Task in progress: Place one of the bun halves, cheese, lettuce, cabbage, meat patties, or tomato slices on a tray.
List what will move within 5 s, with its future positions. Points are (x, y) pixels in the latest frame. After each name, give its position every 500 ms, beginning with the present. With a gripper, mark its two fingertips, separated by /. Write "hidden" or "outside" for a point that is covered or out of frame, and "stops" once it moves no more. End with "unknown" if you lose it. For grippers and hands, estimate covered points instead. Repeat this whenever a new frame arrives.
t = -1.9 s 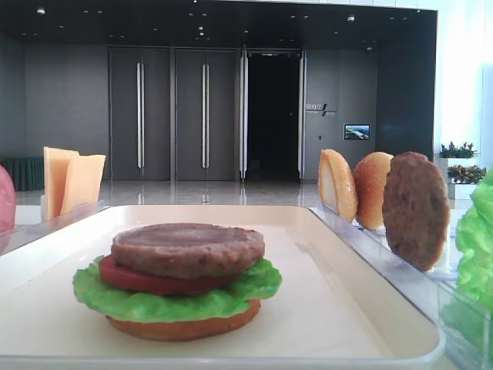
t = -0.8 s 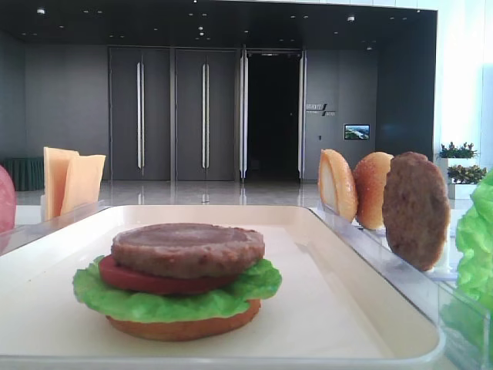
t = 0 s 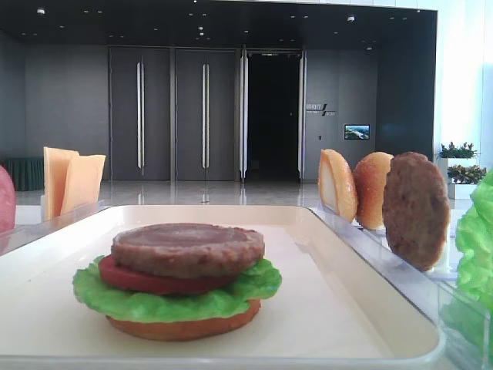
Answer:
robot's left gripper: outside outside outside outside outside outside outside outside/(38, 80) (75, 108)/(125, 102) (77, 117)/(127, 111) (77, 145)/(128, 140)

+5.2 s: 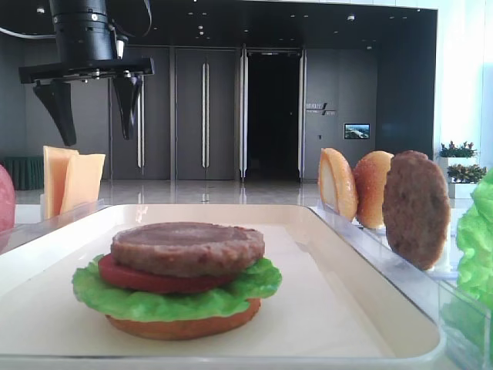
yellow cheese slice: (82, 187) (82, 187) (82, 187) (82, 187) (82, 187) (83, 185) (85, 183) (89, 176) (112, 128) (104, 96) (35, 48)
robot's left gripper: (76, 150)/(127, 145) (73, 155)/(124, 151) (74, 178)/(125, 175) (68, 177)/(119, 175) (65, 176)/(115, 176) (78, 176)/(101, 176) (88, 176)/(89, 176) (94, 162)/(96, 162) (113, 117)/(115, 117) (106, 84)/(107, 84) (3, 20)/(5, 20)

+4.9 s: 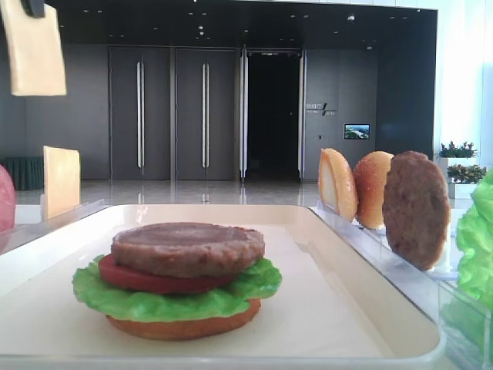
yellow cheese slice: (35, 48) hidden hidden hidden (154, 55) (205, 67) (226, 114) (230, 152) (199, 182) (181, 168) (186, 169)
robot's left gripper: (26, 27)/(28, 27) outside outside outside (133, 25)/(134, 22) (179, 33)/(181, 30) (216, 101)/(218, 99) (212, 124)/(214, 121) (198, 123)/(200, 121) (166, 130)/(169, 127) (190, 110)/(192, 107)

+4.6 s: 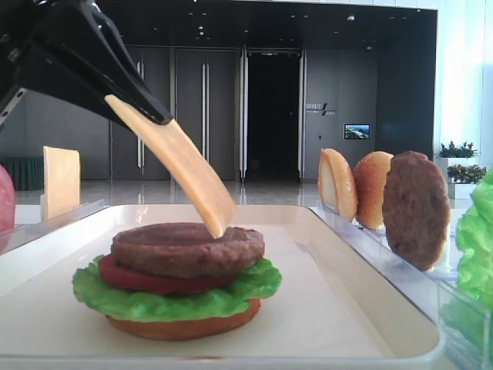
yellow cheese slice: (179, 163) (187, 171) (196, 179) (202, 186) (197, 191) (178, 210) (171, 226) (169, 233) stops
robot's left gripper: (166, 131)/(168, 128) (196, 113)/(197, 110) (193, 140)/(195, 138) (189, 154)/(191, 152) (186, 158)/(191, 152) (151, 198)/(194, 147) (116, 229)/(186, 158) (72, 258)/(161, 183) (50, 240)/(146, 164) (8, 118)/(83, 95) outside/(47, 66)

